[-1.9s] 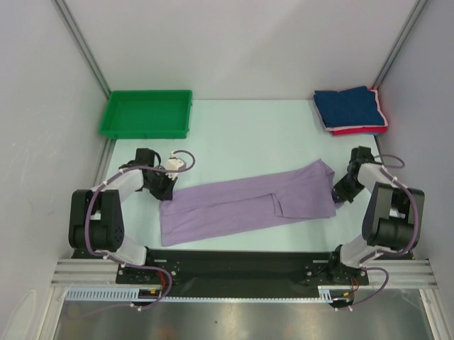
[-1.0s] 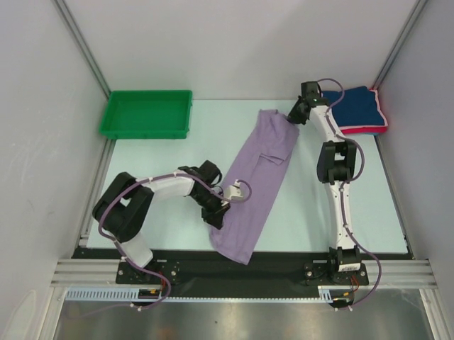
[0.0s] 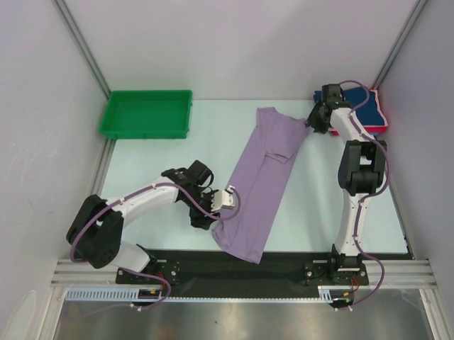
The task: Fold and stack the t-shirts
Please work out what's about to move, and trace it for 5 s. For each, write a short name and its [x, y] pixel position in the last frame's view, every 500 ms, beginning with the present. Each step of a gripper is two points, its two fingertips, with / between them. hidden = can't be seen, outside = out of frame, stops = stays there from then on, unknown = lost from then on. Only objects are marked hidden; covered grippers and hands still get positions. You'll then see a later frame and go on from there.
purple t-shirt: [262, 184] [261, 183] [261, 182] [262, 182] [263, 183] [263, 186] [262, 186] [262, 185] [263, 175] [266, 160] [266, 157]
robot's left gripper: [209, 215]/[209, 229] [210, 215]/[209, 231] [223, 213]/[220, 229] [220, 225]/[215, 240] [222, 244]/[221, 247] [224, 243]/[216, 258] [219, 239]/[210, 254] [224, 252]/[223, 254] [234, 217]/[234, 217] [240, 175]/[240, 175] [243, 156]/[243, 156]
robot's right gripper: [307, 127]/[314, 131] [300, 131]/[300, 131] [293, 115]/[296, 118] [309, 114]/[319, 121] [293, 187]/[306, 193] [275, 239]/[288, 243] [268, 253]/[273, 254] [273, 253]/[273, 253] [282, 226]/[282, 226] [285, 182]/[285, 182] [284, 171]/[284, 171]

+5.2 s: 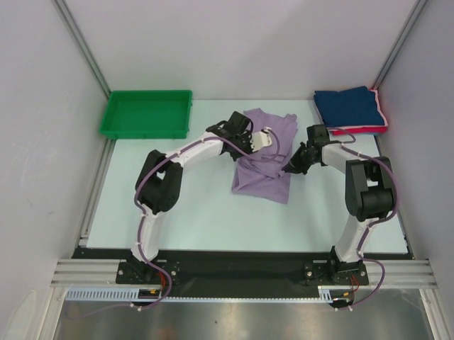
purple t-shirt: [267, 156] [267, 156] [267, 156] [267, 156] [267, 156] [267, 156] [267, 156] [269, 169] stops
robot's left gripper: [243, 154]/[243, 154] [241, 133]/[246, 143] [228, 171]/[234, 179] [226, 175]/[232, 184] [232, 184]/[238, 194] [235, 188]/[236, 190] [234, 193]/[234, 193] [226, 209]/[229, 215] [225, 172]/[232, 178] [233, 173]/[239, 176] [241, 173]/[241, 173]
robot's right gripper: [284, 170]/[284, 170] [297, 150]/[302, 154] [264, 178]/[266, 179] [268, 154]/[271, 155] [285, 143]/[291, 145] [284, 195]/[292, 199] [283, 196]/[283, 196] [292, 209]/[294, 210] [298, 181]/[302, 183] [293, 167]/[296, 169] [293, 168]/[293, 168]

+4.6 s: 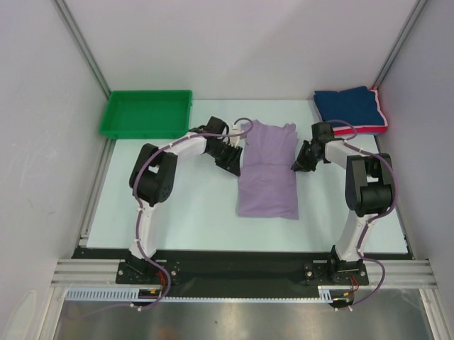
purple t-shirt: [269, 170] [269, 170] [270, 169] [270, 169] [270, 169] [270, 169] [271, 171] [266, 181] [265, 175] [266, 166] [267, 166]
robot's left gripper: [235, 173]/[240, 175] [242, 171]/[242, 171] [245, 162]/[245, 162] [239, 155]/[246, 160] [243, 191]/[244, 202] [238, 203]/[238, 212] [236, 211]/[236, 211] [224, 216]/[224, 216] [233, 162]/[233, 162] [237, 140]/[237, 140] [228, 137]/[234, 141]
robot's right gripper: [292, 168]/[295, 169] [294, 168]/[294, 168] [299, 166]/[299, 166] [302, 167]/[307, 171] [299, 198]/[306, 202] [289, 215]/[295, 219] [295, 218]/[295, 218] [296, 218]/[296, 218] [298, 170]/[298, 170] [298, 148]/[298, 148] [303, 141]/[308, 145]

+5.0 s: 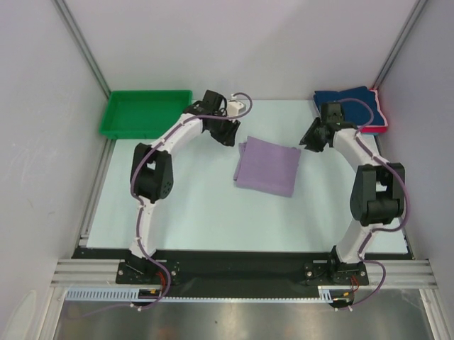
purple t-shirt: [267, 166] [267, 166] [266, 166] [264, 165] [261, 164] [261, 164] [263, 159] [284, 133] [303, 120] [321, 107] [330, 99]
robot's left gripper: [229, 141]/[235, 145] [242, 139]/[253, 146] [251, 144]/[252, 145] [239, 145]/[239, 145] [229, 139]/[239, 141] [224, 145]/[235, 148] [214, 133]/[227, 138] [196, 132]/[212, 143] [193, 135]/[209, 146] [191, 136]/[207, 148] [189, 136]/[205, 148]
robot's right gripper: [300, 144]/[305, 147] [296, 155]/[303, 160] [295, 155]/[295, 155] [290, 147]/[290, 147] [283, 142]/[295, 148] [282, 154]/[291, 159] [283, 151]/[283, 151] [299, 110]/[299, 110] [315, 97]/[315, 97] [333, 84]/[333, 84] [340, 81]/[340, 81]

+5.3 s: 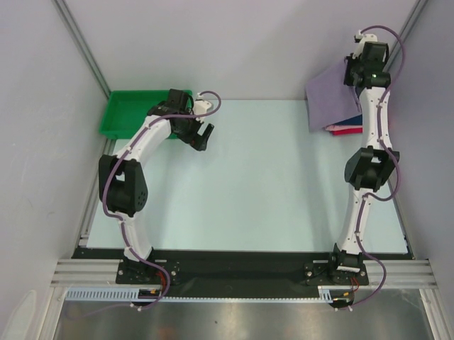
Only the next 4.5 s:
purple t-shirt: [335, 97] [341, 94] [344, 94] [347, 94] [349, 97] [348, 101] stops
robot's left gripper: [189, 137]/[205, 149] [187, 137]/[204, 148] [185, 139]/[202, 151] [184, 134]/[201, 146] [183, 136]/[200, 149] [184, 137]/[201, 150] [178, 139]/[195, 153] [163, 163]/[182, 177] [161, 176]/[180, 189] [161, 175]/[181, 188]
robot's right gripper: [349, 77]/[349, 77] [360, 74]/[360, 74] [372, 75]/[372, 75] [373, 80]/[373, 80] [378, 83]/[378, 83] [373, 80]/[393, 81] [344, 87]/[366, 90] [324, 127]/[346, 135] [317, 157]/[338, 167] [316, 159]/[335, 169]

